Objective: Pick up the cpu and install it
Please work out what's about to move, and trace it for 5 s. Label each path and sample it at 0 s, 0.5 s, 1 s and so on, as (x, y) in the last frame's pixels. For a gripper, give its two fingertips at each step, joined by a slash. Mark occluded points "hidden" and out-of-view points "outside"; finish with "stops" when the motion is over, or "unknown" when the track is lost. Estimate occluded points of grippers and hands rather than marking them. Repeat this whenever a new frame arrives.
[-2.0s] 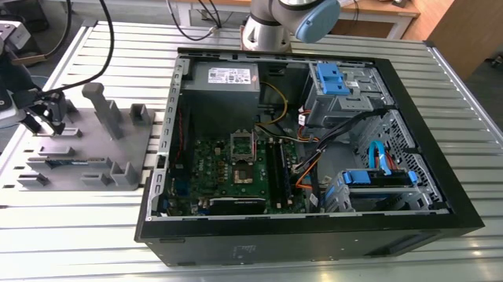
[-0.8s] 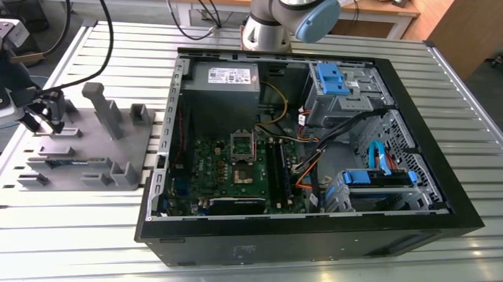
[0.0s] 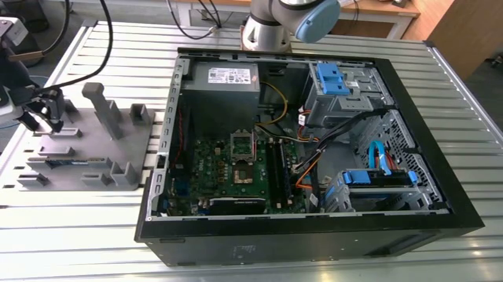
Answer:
silver square CPU chip: (44, 127) (43, 126) (42, 125) (41, 124) (41, 123) (40, 123) (39, 122) stops
gripper: (61, 137)/(41, 137) (60, 136)/(40, 136) (59, 134)/(39, 134) (58, 133)/(37, 133) (58, 132)/(37, 132) (57, 132)/(36, 132) (57, 131)/(36, 131) stops

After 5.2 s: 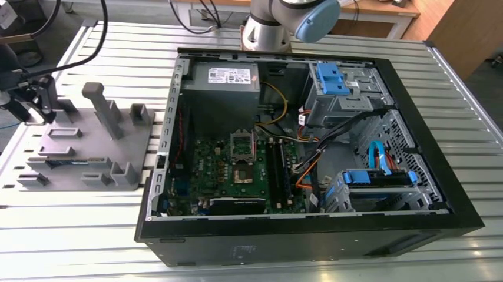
silver square CPU chip: (36, 119) (36, 119) (35, 118) (34, 117) (34, 117) (33, 116) (32, 115) (30, 113) stops
gripper: (54, 128)/(32, 128) (53, 127)/(32, 127) (53, 127)/(31, 127) (52, 127)/(31, 126) (52, 126)/(30, 126) (51, 125)/(29, 124) (49, 123)/(28, 123) stops

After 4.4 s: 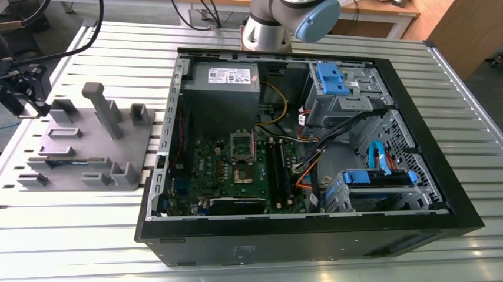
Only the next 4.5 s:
silver square CPU chip: (30, 113) (28, 111) (27, 108) (22, 103) (17, 98) (12, 91) (6, 85) (2, 78) hidden hidden
gripper: (48, 122)/(26, 121) (48, 121)/(25, 121) (45, 118)/(23, 118) (41, 114)/(18, 113) (36, 108)/(13, 108) (31, 102)/(7, 102) (25, 95)/(0, 95) (19, 88)/outside (14, 82)/outside (9, 77)/outside

